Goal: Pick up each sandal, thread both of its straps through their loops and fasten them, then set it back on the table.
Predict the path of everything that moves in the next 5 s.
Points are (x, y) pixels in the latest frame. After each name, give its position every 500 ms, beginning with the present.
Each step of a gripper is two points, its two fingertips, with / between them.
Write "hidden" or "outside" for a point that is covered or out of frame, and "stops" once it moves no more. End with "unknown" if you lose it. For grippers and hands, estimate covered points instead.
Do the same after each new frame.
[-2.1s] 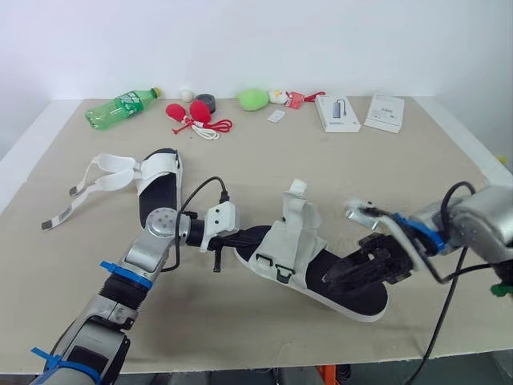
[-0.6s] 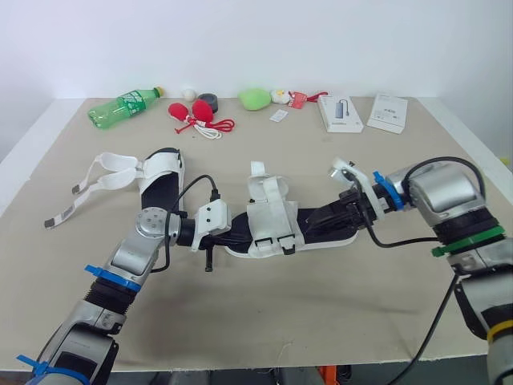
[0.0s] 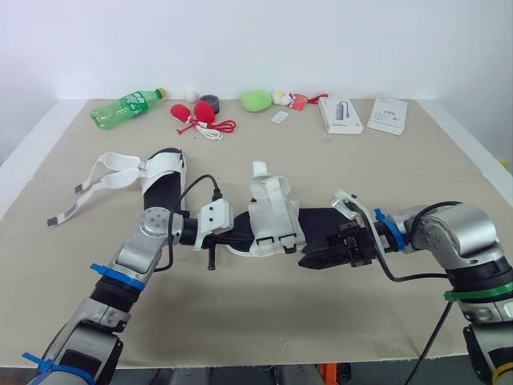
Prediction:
black and white sandal: (289, 223) (289, 223) (291, 227) (294, 230) (295, 233) (297, 234) (298, 235) (297, 235) (297, 235) (297, 231) (298, 229)
right gripper: (302, 250)/(298, 263) (284, 253)/(283, 256) (290, 277)/(290, 279) (296, 298)/(296, 301) (302, 312)/(302, 315) (311, 305)/(307, 321) (302, 248)/(316, 291) (298, 265)/(314, 298) (289, 279)/(293, 282) (279, 259)/(282, 265) (284, 216)/(285, 219)

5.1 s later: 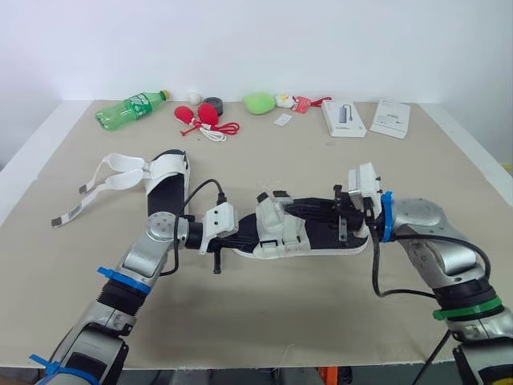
right gripper: (285, 207)/(285, 209) (288, 195)/(289, 198) (283, 192)/(284, 196) (288, 185)/(281, 198) (292, 177)/(279, 201) (287, 182)/(278, 197) (279, 190)/(278, 192) (277, 160)/(271, 169) (258, 191)/(252, 199) (249, 196)/(249, 200) (240, 183)/(243, 188)

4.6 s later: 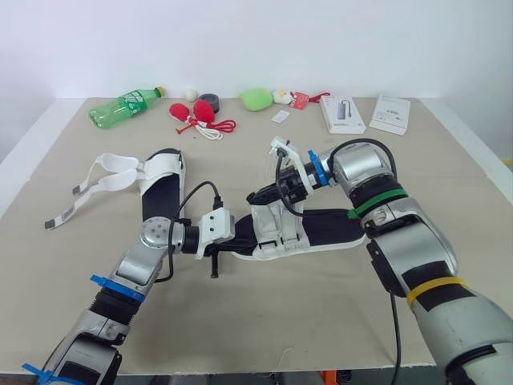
right gripper: (247, 197)/(248, 201) (239, 179)/(241, 184) (260, 232)/(261, 235) (269, 256)/(288, 293) (267, 267)/(279, 291) (265, 279)/(270, 290) (265, 274)/(265, 277) (265, 245)/(266, 248) (264, 228)/(265, 231) (262, 231)/(263, 233) (262, 233)/(263, 235)

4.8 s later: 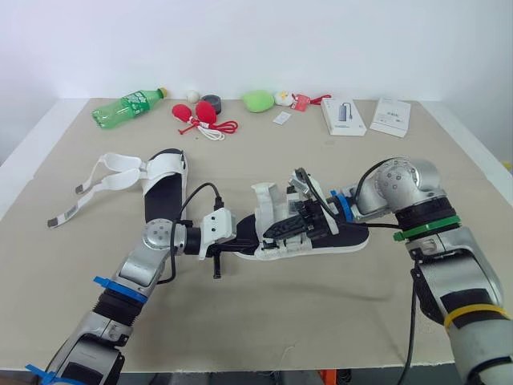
left gripper: (257, 245)/(257, 249) (257, 244)/(257, 248) (256, 243)/(256, 247) (257, 243)/(257, 248) (257, 244)/(257, 248) (256, 243)/(256, 247) (254, 242)/(254, 246) (253, 242)/(253, 246) (252, 241)/(252, 245) (248, 239)/(248, 243) (250, 235)/(250, 239)
right gripper: (263, 233)/(264, 236) (260, 232)/(261, 234) (257, 230)/(258, 233) (259, 234)/(259, 237) (263, 236)/(262, 242) (277, 243)/(271, 264) (279, 254)/(271, 280) (275, 259)/(268, 277) (276, 278)/(277, 282) (276, 279)/(277, 283) (286, 297)/(286, 310)

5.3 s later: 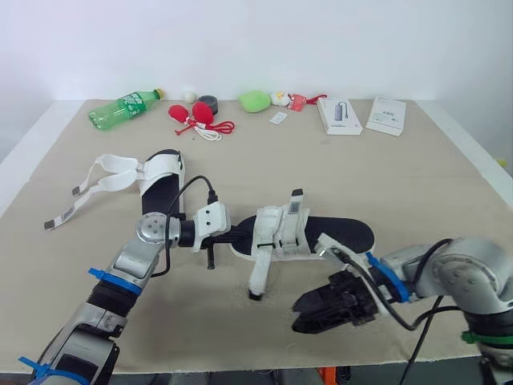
right gripper: (293, 309)/(292, 327) (275, 286)/(283, 310) (257, 264)/(274, 293) (252, 244)/(263, 263) (249, 226)/(251, 231) (258, 205)/(256, 219) (270, 185)/(263, 210) (262, 183)/(258, 204) (260, 205)/(260, 208) (282, 196)/(281, 206) (321, 185)/(316, 208)

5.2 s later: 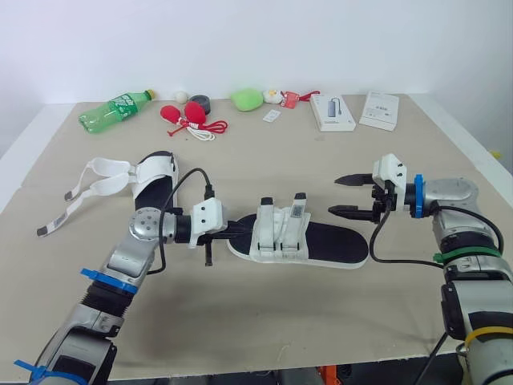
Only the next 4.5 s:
black and white sandal: (296, 237) (295, 237) (294, 236) (293, 226) (308, 191) (332, 181) stops
left gripper: (251, 229)/(251, 233) (243, 223)/(246, 249) (238, 219)/(243, 262) (239, 217)/(245, 261) (241, 210)/(251, 253) (248, 198)/(260, 239) (249, 201)/(262, 241) (232, 194)/(252, 228) (176, 187)/(217, 199) (151, 184)/(200, 188)
right gripper: (334, 181)/(328, 209) (314, 190)/(315, 218) (299, 199)/(305, 223) (305, 202)/(308, 210) (322, 179)/(324, 186) (336, 171)/(337, 180) (336, 168)/(330, 192) (310, 180)/(295, 208) (267, 176)/(264, 207) (246, 173)/(247, 205)

